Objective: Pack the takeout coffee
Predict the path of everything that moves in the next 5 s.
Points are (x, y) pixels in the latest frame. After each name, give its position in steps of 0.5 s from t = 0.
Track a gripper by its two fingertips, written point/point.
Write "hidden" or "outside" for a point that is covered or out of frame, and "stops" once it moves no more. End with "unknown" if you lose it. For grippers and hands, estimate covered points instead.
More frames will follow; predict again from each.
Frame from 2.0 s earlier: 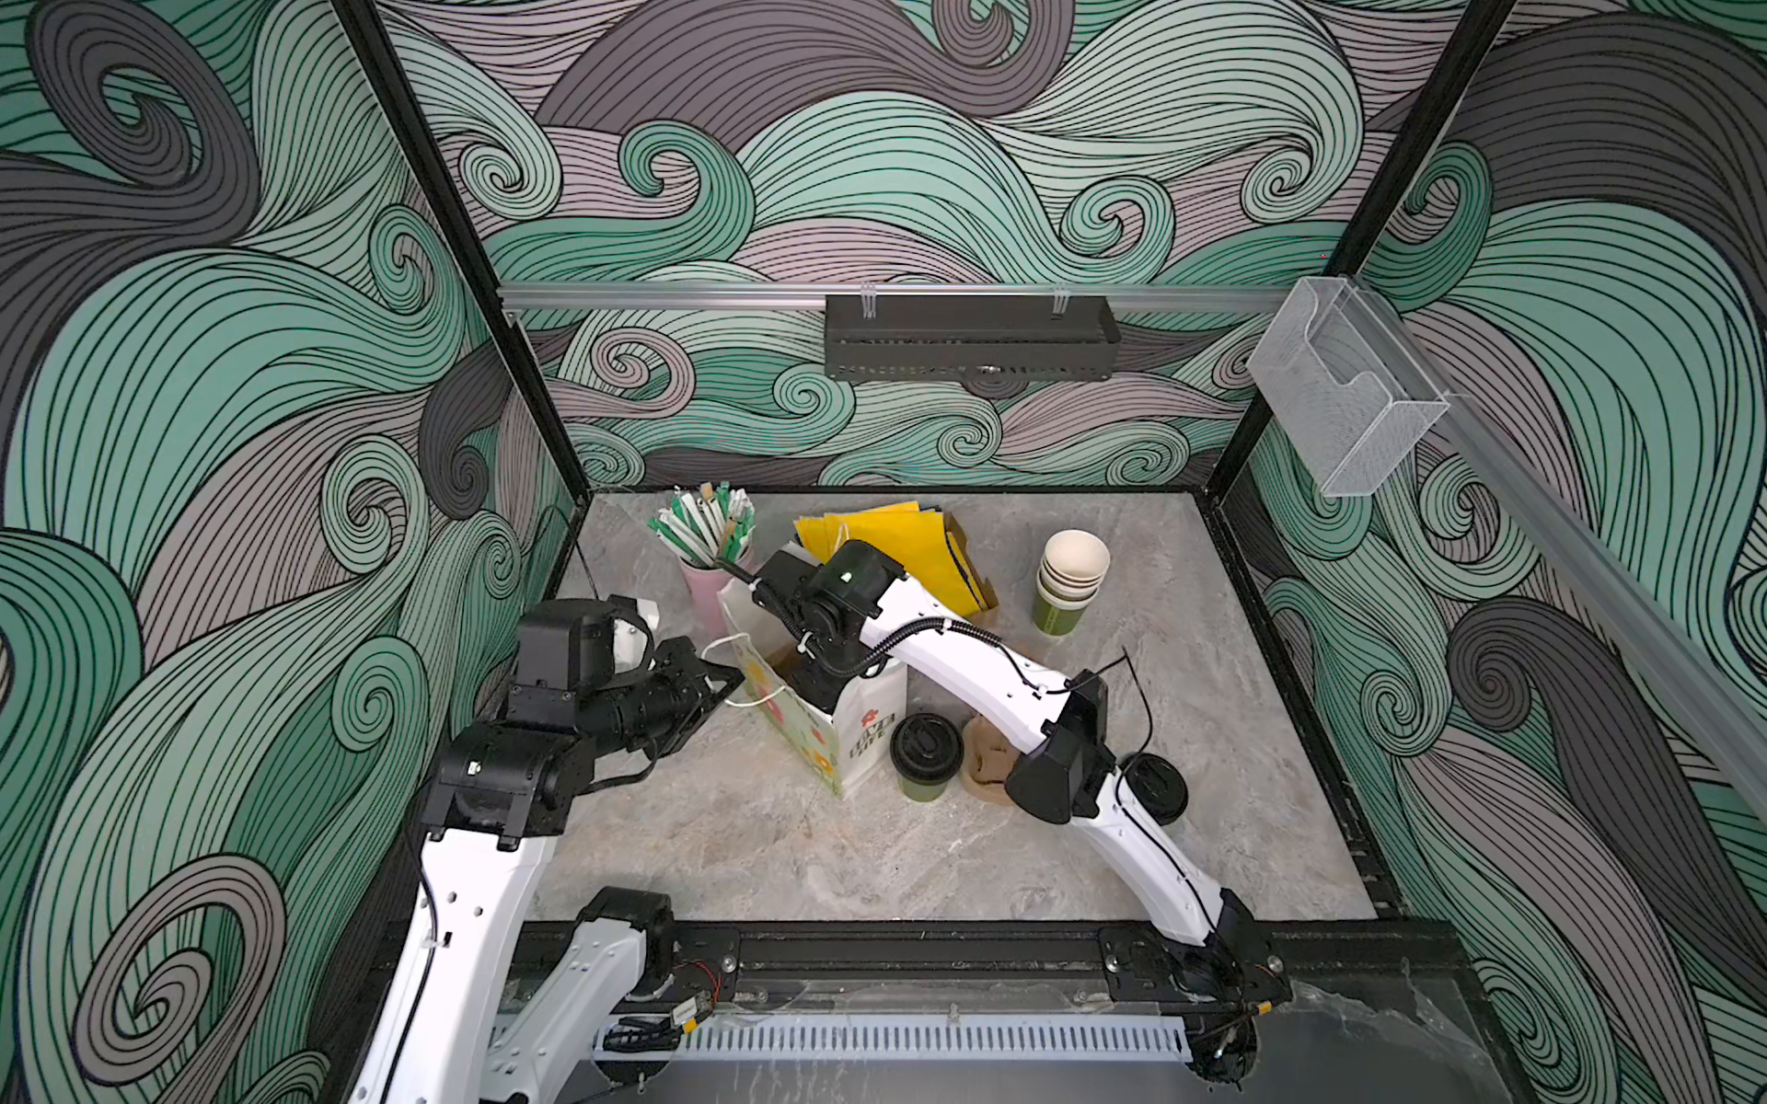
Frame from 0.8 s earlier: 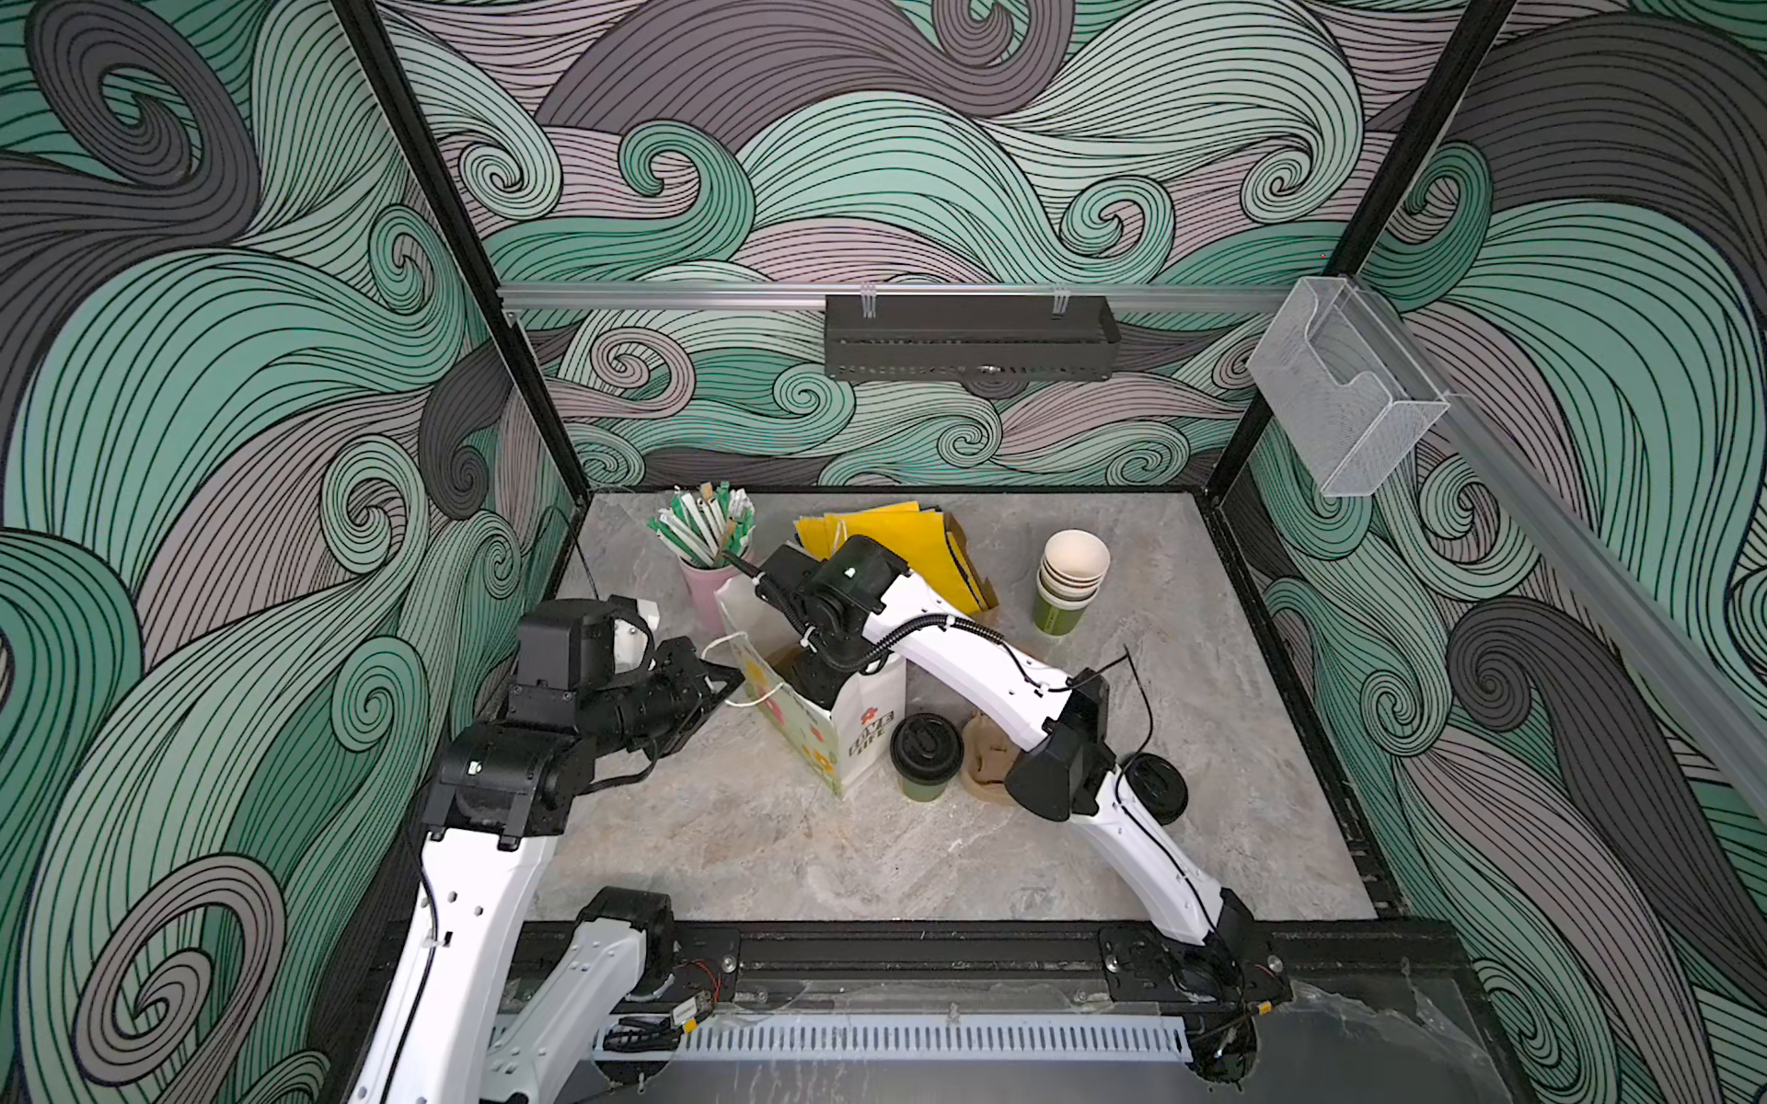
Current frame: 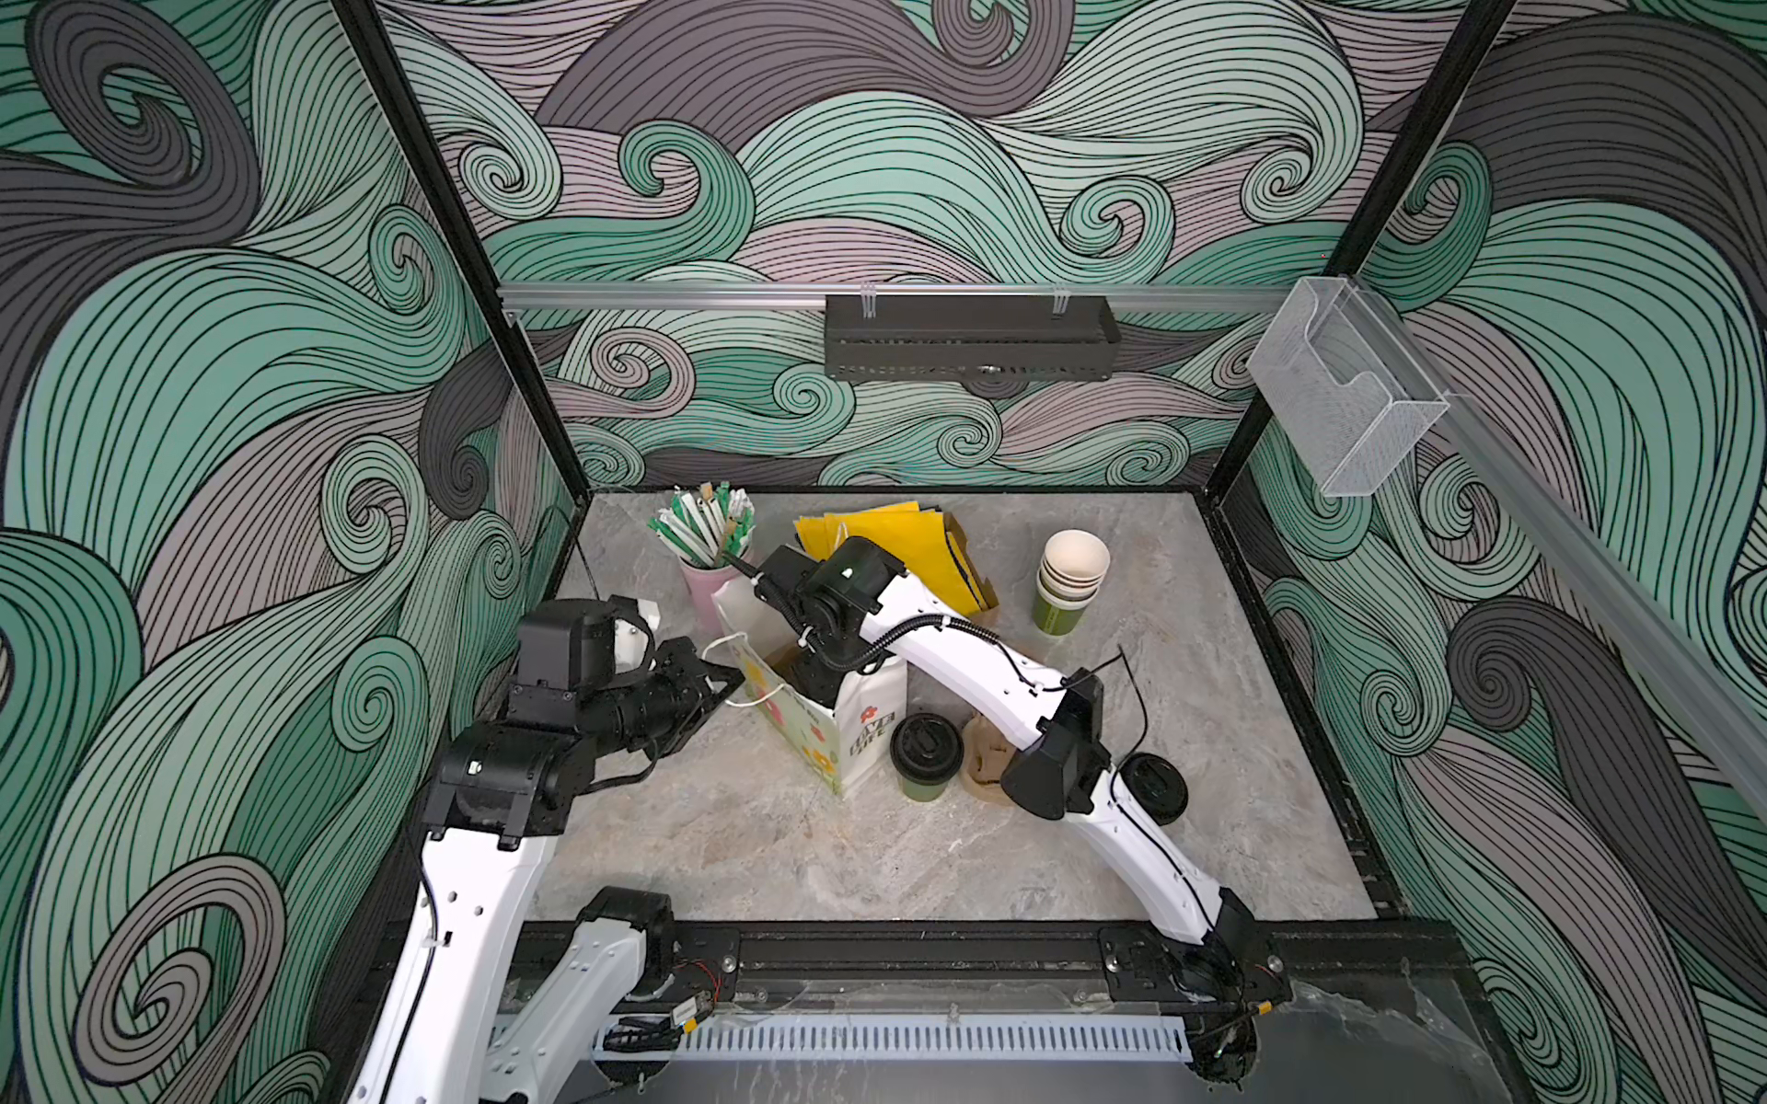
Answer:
white floral paper bag: (817, 693) (817, 693) (817, 693) (819, 693) (822, 693) (823, 674) (818, 681) (810, 701) (804, 711) (806, 723) (808, 734)
robot's left gripper: (741, 679)/(742, 677) (741, 679)/(743, 678) (741, 679)/(743, 678) (741, 679)/(743, 678) (740, 679)/(741, 677) (739, 684)/(740, 683) (737, 686)/(739, 685) (729, 730)/(731, 728) stops
robot's right gripper: (821, 710)/(862, 688) (821, 712)/(862, 690) (821, 714)/(862, 691) (823, 714)/(863, 692) (830, 715)/(872, 693) (829, 703)/(873, 682) (829, 698)/(874, 676) (809, 745)/(852, 719) (805, 752)/(857, 719) (798, 736)/(860, 699) (798, 735)/(855, 702)

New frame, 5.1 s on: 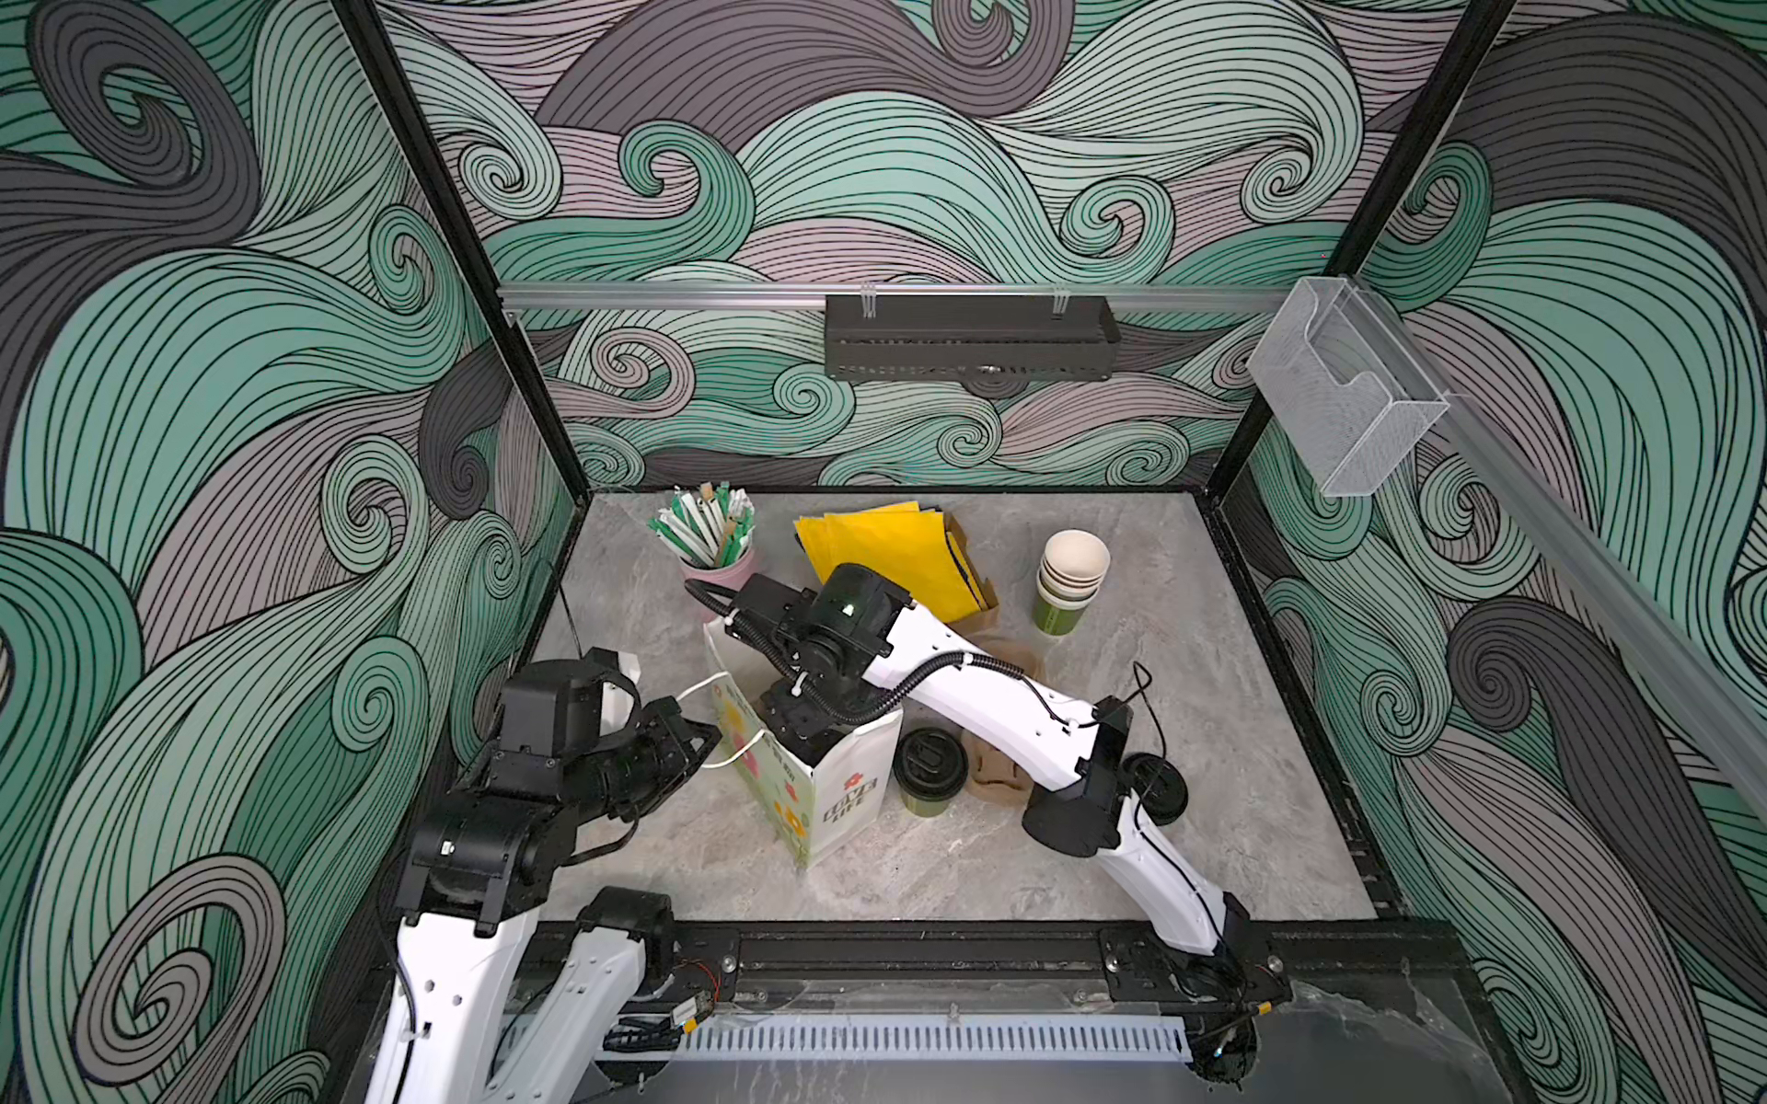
white floral paper bag: (806, 734) (790, 729) (790, 729) (789, 727) (783, 722) (777, 716) (770, 707) (768, 711) (758, 729) (755, 735) (765, 719)
green cup with black lid: hidden (814, 772) (814, 770) (813, 768) (809, 759) (804, 750) (806, 734) (811, 737) (812, 744) (812, 746) (810, 719)
robot's left gripper: (718, 735)/(719, 734) (699, 759)/(708, 751) (619, 723)/(669, 695) (662, 602)/(726, 606) (690, 608)/(746, 626) (672, 613)/(724, 635) (685, 605)/(717, 619) (702, 628)/(705, 628) (678, 681)/(680, 680) (660, 708)/(679, 694) (588, 668)/(657, 651)
robot's right gripper: (794, 733)/(854, 699) (750, 709)/(815, 666) (860, 719)/(917, 684) (856, 707)/(914, 679) (841, 707)/(856, 698) (834, 675)/(836, 673) (820, 651)/(847, 631) (853, 672)/(913, 673) (840, 678)/(903, 683) (839, 702)/(868, 699) (850, 650)/(852, 650)

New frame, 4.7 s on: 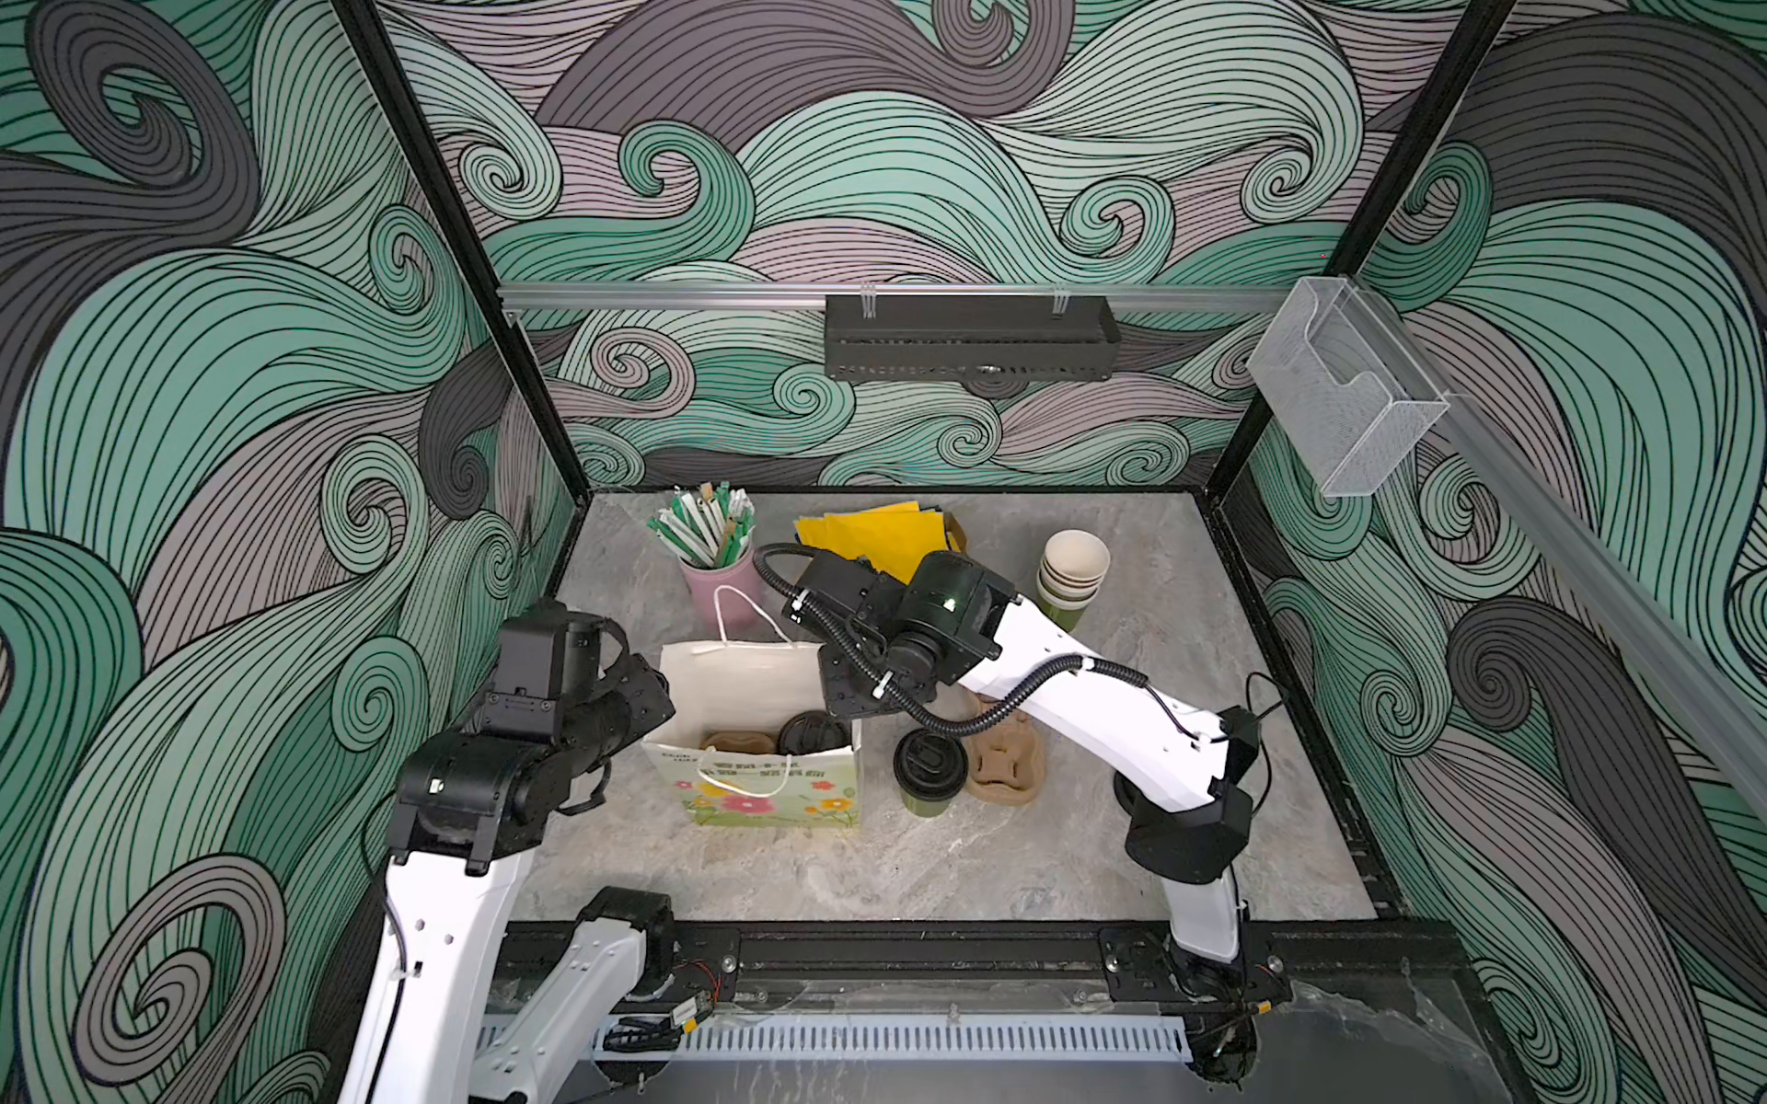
white floral paper bag: (756, 734) (770, 709) (768, 709) (768, 709) (770, 704) (767, 696) (765, 696) (765, 696) (770, 701) stops
green cup with black lid: (812, 745) (809, 701) (807, 703) (806, 704) (806, 697) (795, 682) stops
brown pulp cup carrier: (768, 756) hidden hidden hidden (766, 733) (772, 718) (770, 718) (770, 718) (781, 720) stops
robot's left gripper: (624, 705)/(664, 680) (604, 637)/(678, 632) (681, 592)/(742, 613) (716, 619)/(744, 638) (731, 629)/(733, 630) (728, 646)/(730, 646) (690, 659)/(744, 645) (697, 685)/(727, 682) (716, 698)/(718, 697) (721, 704)/(736, 692) (707, 722)/(744, 698)
robot's right gripper: (853, 694)/(859, 693) (839, 624)/(842, 624) (859, 607)/(913, 600) (859, 674)/(916, 677) (867, 654)/(919, 670) (955, 591)/(1004, 612) (973, 596)/(1027, 609) (964, 602)/(1016, 613) (982, 599)/(1035, 612) (990, 604)/(1043, 615) (961, 668)/(1016, 663)

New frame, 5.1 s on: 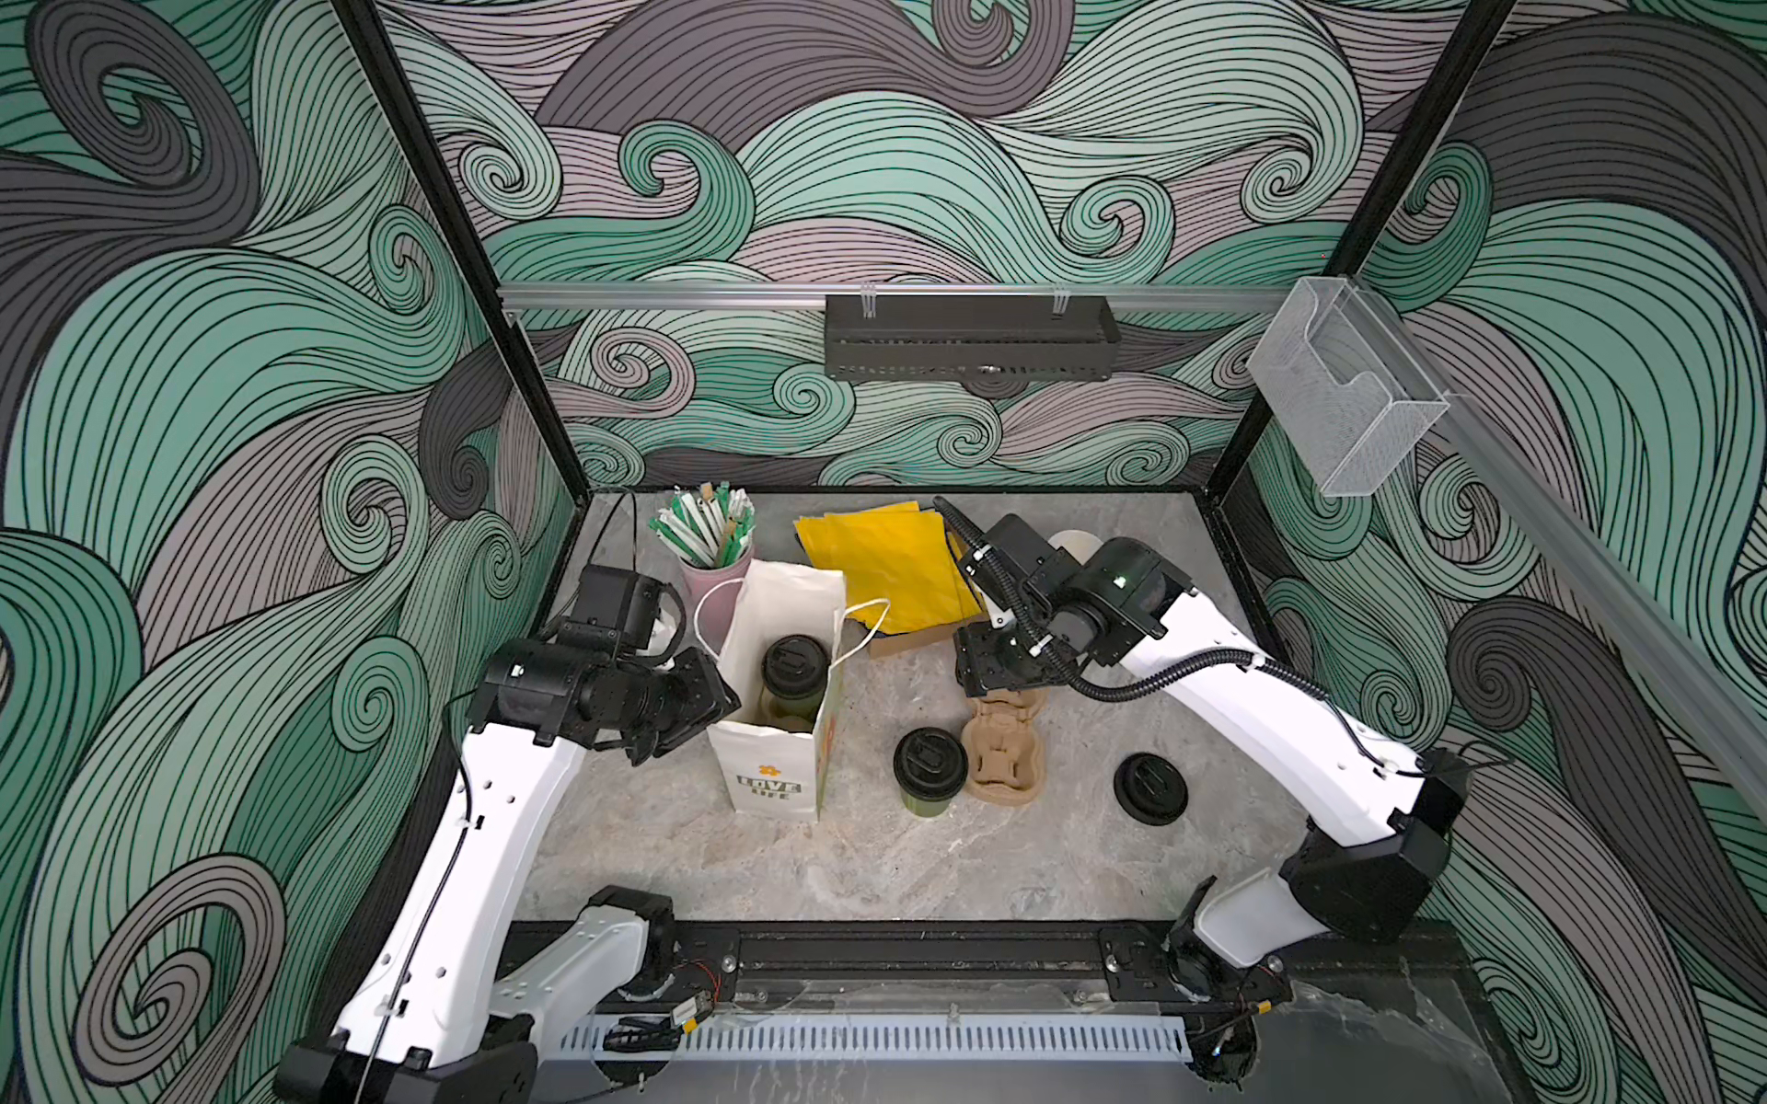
robot's left gripper: (706, 724)/(740, 702) (733, 731)/(752, 717) (682, 710)/(723, 686) (655, 664)/(733, 635) (688, 623)/(750, 605) (693, 598)/(735, 583) (707, 599)/(709, 598) (687, 629)/(689, 628) (689, 660)/(699, 647) (681, 666)/(712, 634) (676, 669)/(712, 633)
robot's right gripper: (960, 676)/(1016, 670) (954, 724)/(1012, 714) (926, 758)/(990, 746) (925, 772)/(995, 766) (908, 720)/(969, 720) (827, 687)/(871, 682) (844, 671)/(850, 671) (840, 640)/(842, 639) (825, 623)/(828, 622) (825, 637)/(876, 622) (958, 760)/(1019, 747)

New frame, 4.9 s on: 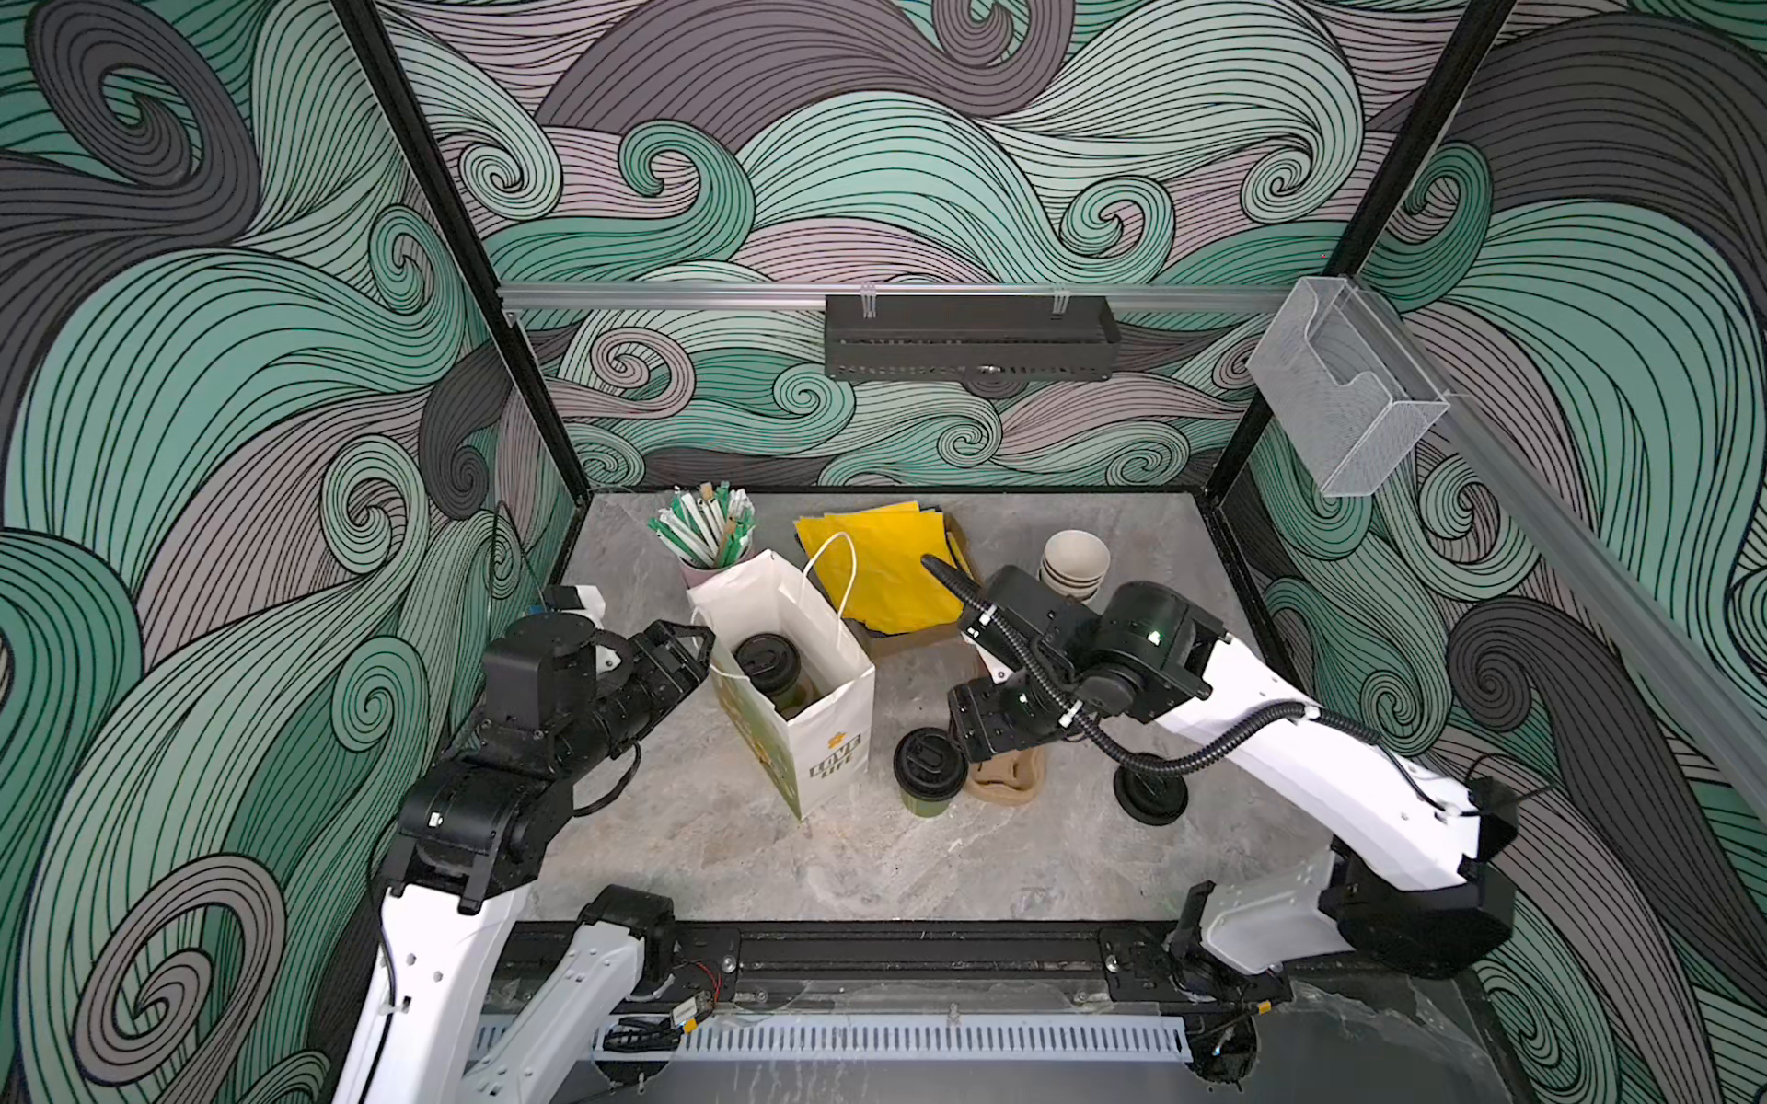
green cup with black lid: (931, 770) (931, 770) (931, 770) (931, 770) (931, 770) (931, 770) (931, 770) (942, 751) (954, 733) (944, 707) (859, 661)
robot's right gripper: (952, 738)/(1010, 724) (919, 777)/(990, 759) (903, 781)/(969, 755) (905, 774)/(967, 752) (902, 769)/(959, 751) (903, 770)/(959, 753) (907, 773)/(959, 757) (934, 772)/(985, 757) (987, 761)/(1039, 739) (958, 708)/(1003, 677) (860, 663)/(904, 631)

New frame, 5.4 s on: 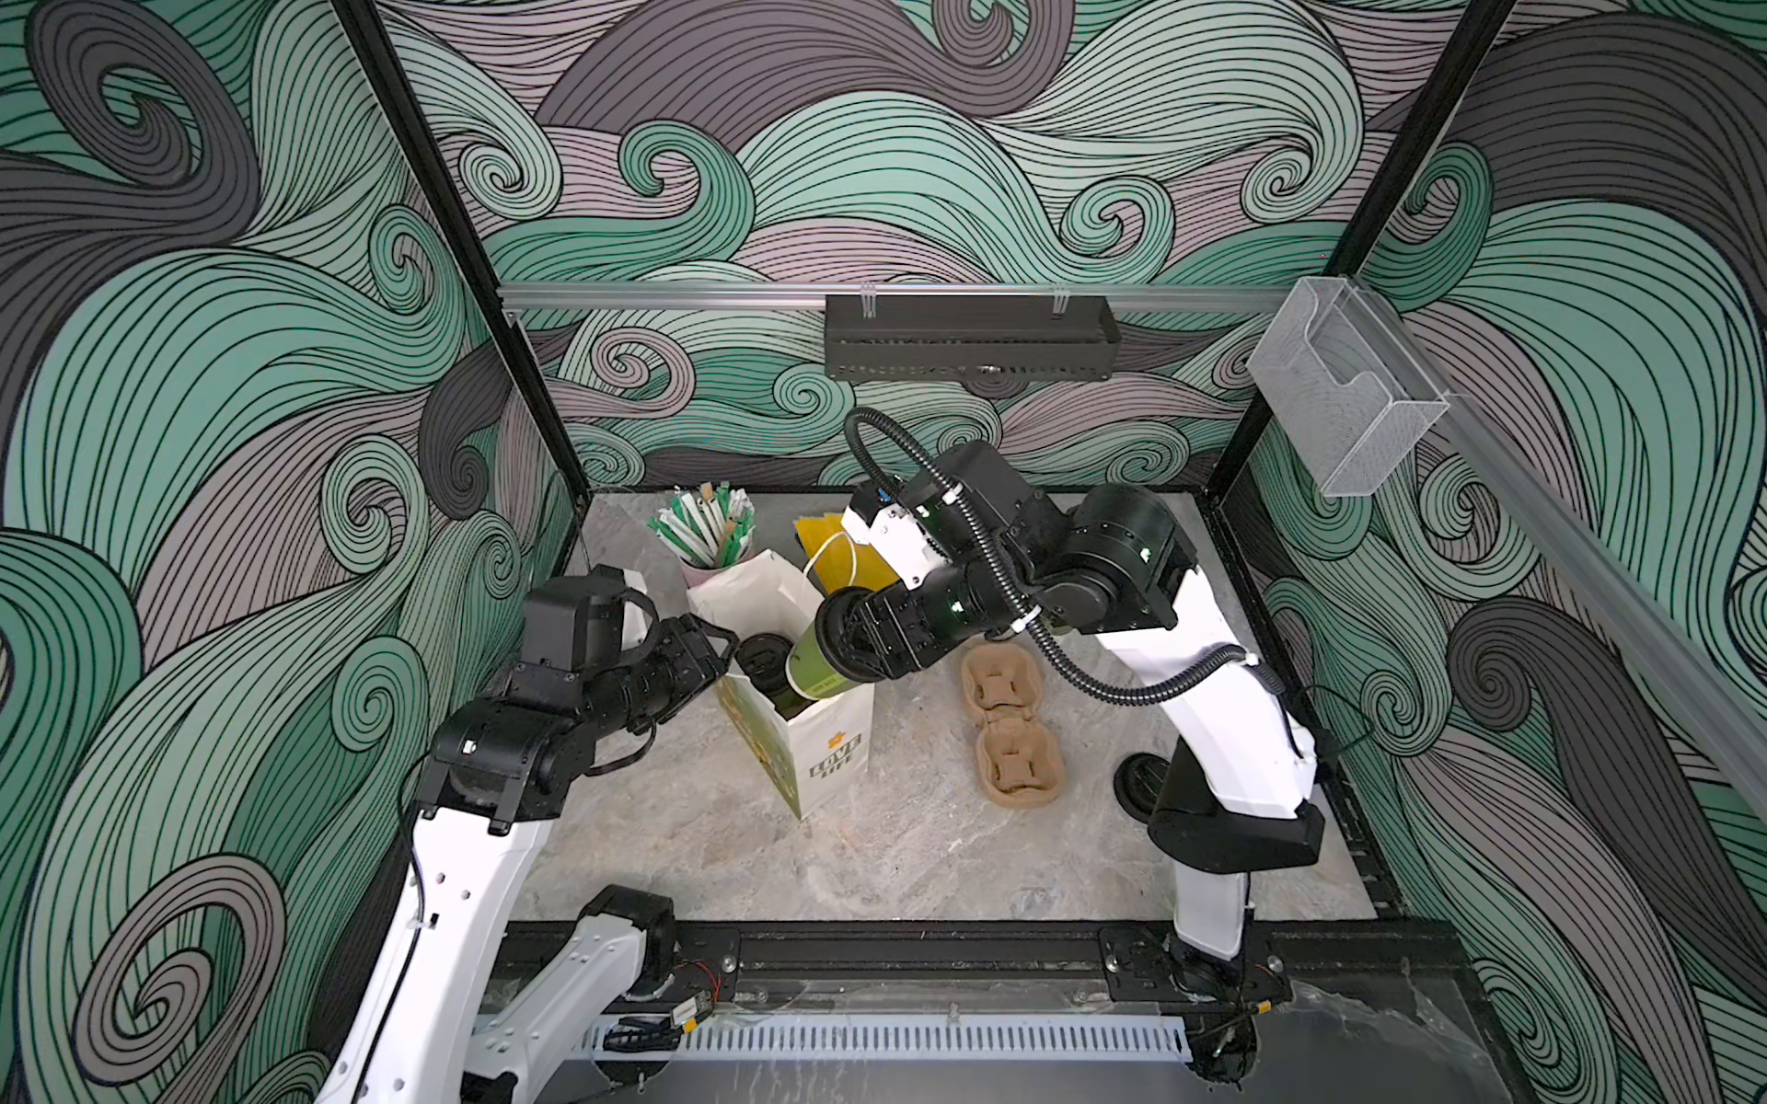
white floral paper bag: (787, 684) (787, 684) (789, 684) (790, 684) (795, 684) (836, 698) (859, 707) (836, 729) (830, 737) (824, 745) (817, 753)
green cup with black lid: (773, 673) (773, 673) (773, 673) (773, 673) (779, 673) (809, 684) (828, 696) (817, 712) (814, 722) (812, 732) (809, 742)
green cup with black lid: (839, 646) (819, 638) (864, 612) (875, 618) (886, 615) (900, 624) (919, 624) (903, 638) (884, 648) (866, 658) (848, 668)
brown pulp cup carrier: (792, 707) (792, 707) (792, 707) (792, 707) (795, 707) (831, 718) (850, 729) (834, 748) (826, 756) (819, 765) (812, 773)
robot's left gripper: (706, 666)/(737, 639) (716, 677)/(752, 645) (728, 685)/(766, 656) (745, 690)/(767, 676) (762, 691)/(765, 689) (803, 694)/(805, 692) (825, 712)/(830, 707) (774, 722)/(809, 692) (749, 731)/(771, 711) (750, 731)/(755, 727) (791, 702)/(792, 700)
robot's right gripper: (845, 648)/(891, 620) (827, 637)/(874, 612) (867, 619)/(916, 593) (881, 624)/(930, 599) (893, 624)/(942, 599) (909, 633)/(957, 607) (929, 633)/(978, 607) (905, 647)/(954, 620) (860, 675)/(908, 645) stops

